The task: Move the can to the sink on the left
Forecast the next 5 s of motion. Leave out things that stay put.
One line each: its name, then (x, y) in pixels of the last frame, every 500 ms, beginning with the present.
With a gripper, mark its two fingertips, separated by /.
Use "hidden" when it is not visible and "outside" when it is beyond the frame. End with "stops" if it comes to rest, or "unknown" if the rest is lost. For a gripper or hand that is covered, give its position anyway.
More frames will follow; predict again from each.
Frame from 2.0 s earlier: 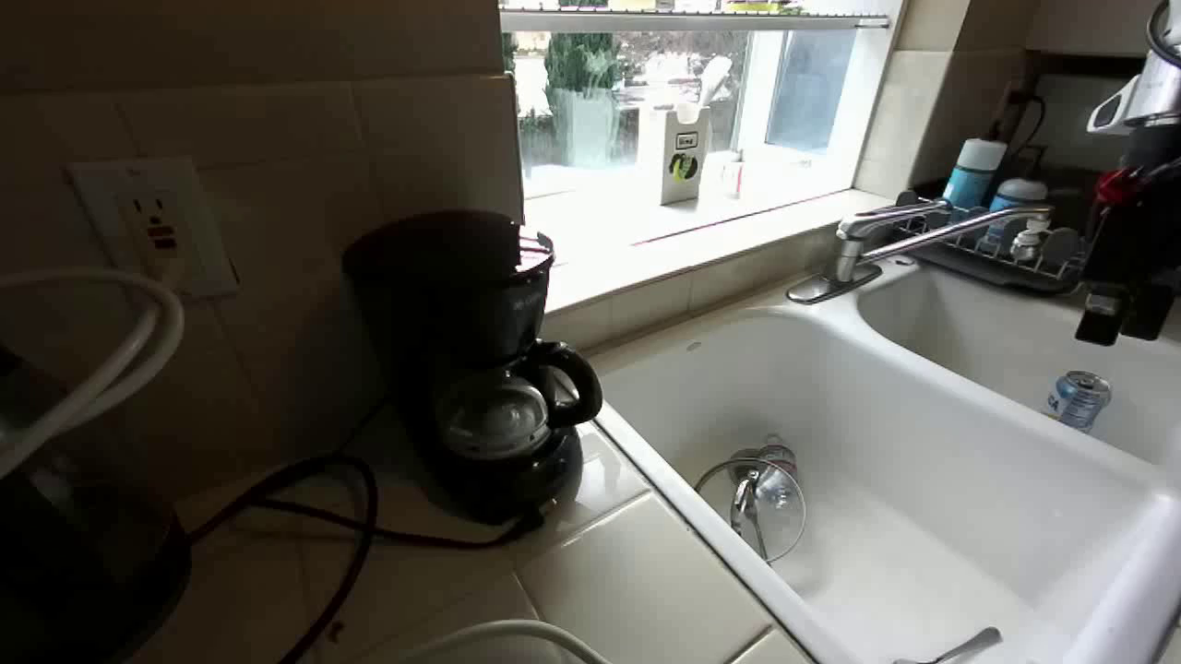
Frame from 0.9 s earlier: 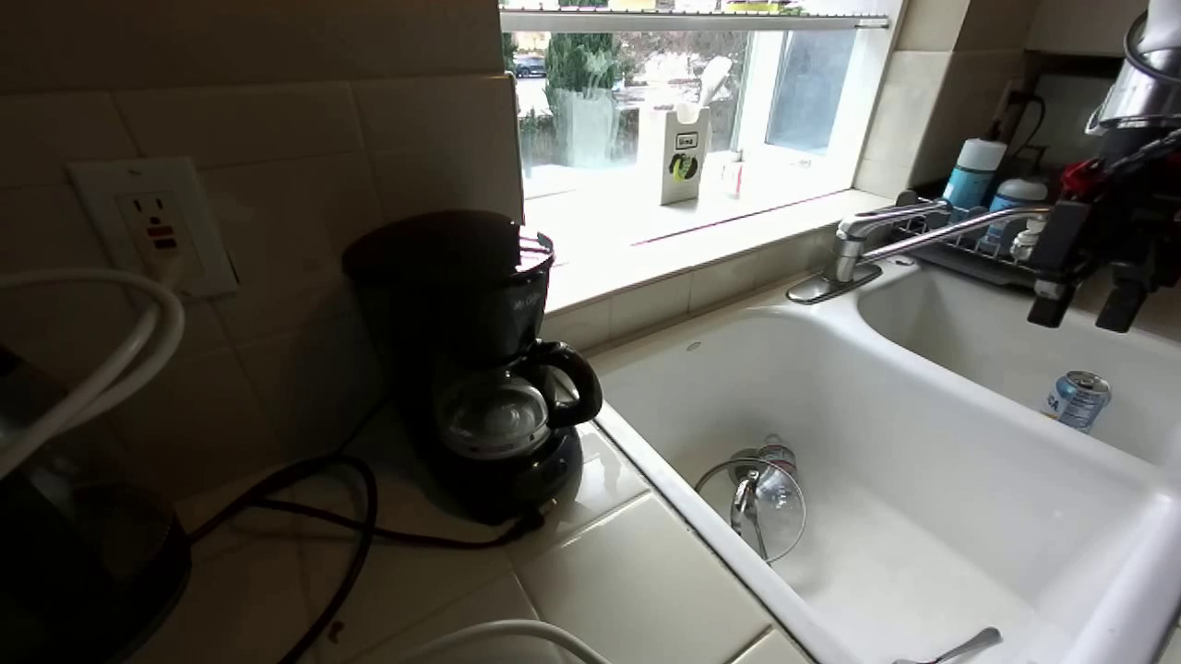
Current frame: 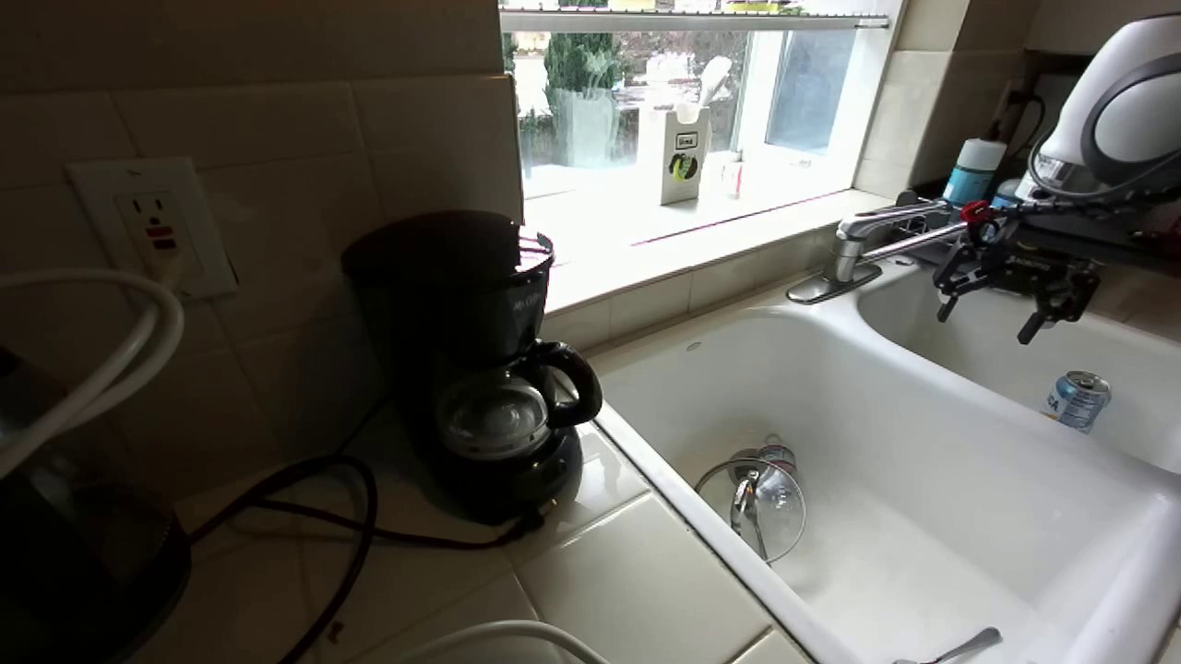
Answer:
gripper: (1019, 340)/(944, 321) (1018, 365)/(948, 342) (1030, 375)/(962, 349) (1020, 368)/(954, 345) (1008, 361)/(942, 339) (964, 377)/(904, 358) (972, 380)/(914, 367) (967, 379)/(909, 366) (953, 390)/(897, 377) (957, 408)/(900, 396) (963, 410)/(905, 396)

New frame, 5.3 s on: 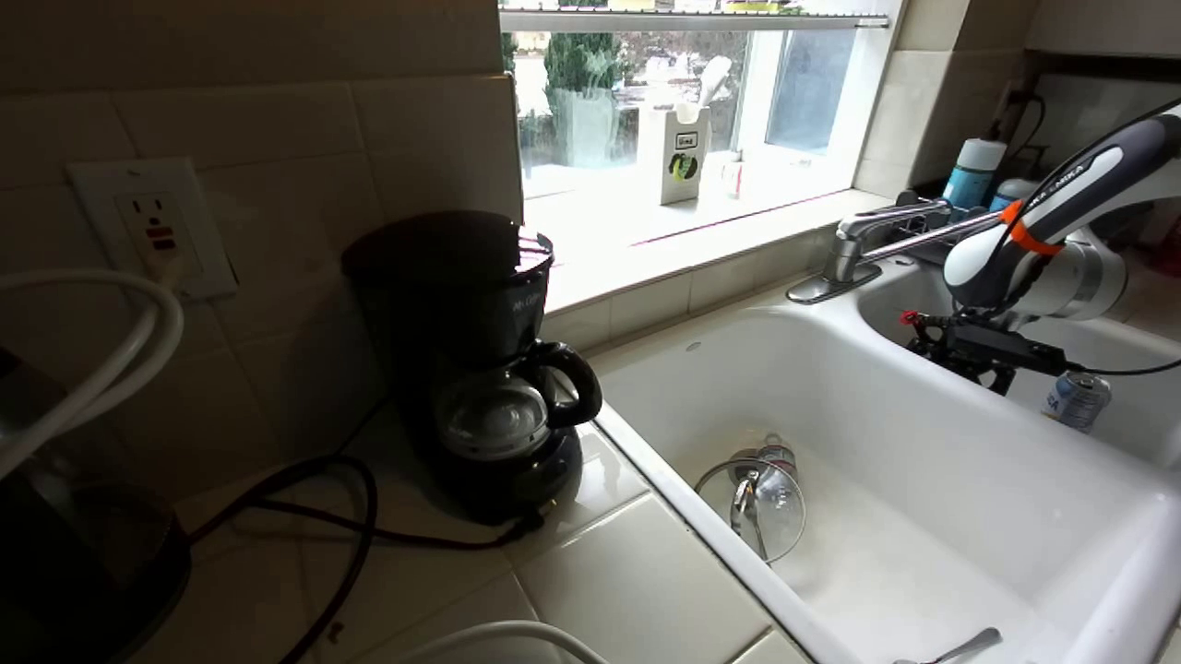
slim silver can: hidden hidden hidden hidden hidden hidden (949, 354) (965, 323) (970, 292) (940, 284) (902, 328)
gripper: (962, 412)/(906, 397) (949, 414)/(895, 397) (932, 417)/(890, 404) (922, 416)/(895, 408) (923, 412)/(896, 404) (934, 395)/(907, 388) (965, 379)/(936, 371) (985, 350)/(955, 342) (990, 321)/(960, 313) (960, 315)/(933, 308) (927, 361)/(904, 362)

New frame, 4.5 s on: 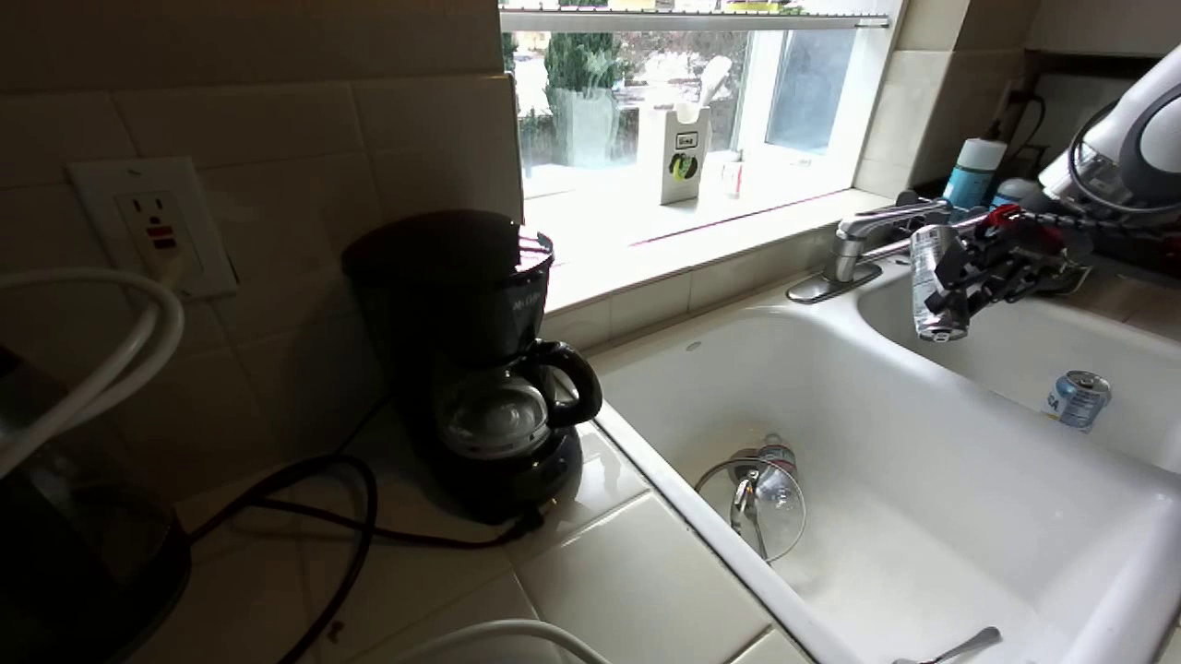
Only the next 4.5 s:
slim silver can: (937, 284) (899, 331) (868, 347) (838, 361) (814, 386) (805, 433) (792, 454) (780, 483) (769, 550) hidden
gripper: (958, 316)/(930, 310) (926, 363)/(903, 364) (926, 362)/(903, 363) (877, 363)/(861, 363) (842, 417)/(826, 414) (834, 467)/(812, 462) (820, 479)/(793, 473) (810, 489)/(777, 483) (819, 463)/(770, 456) (867, 368)/(830, 383)

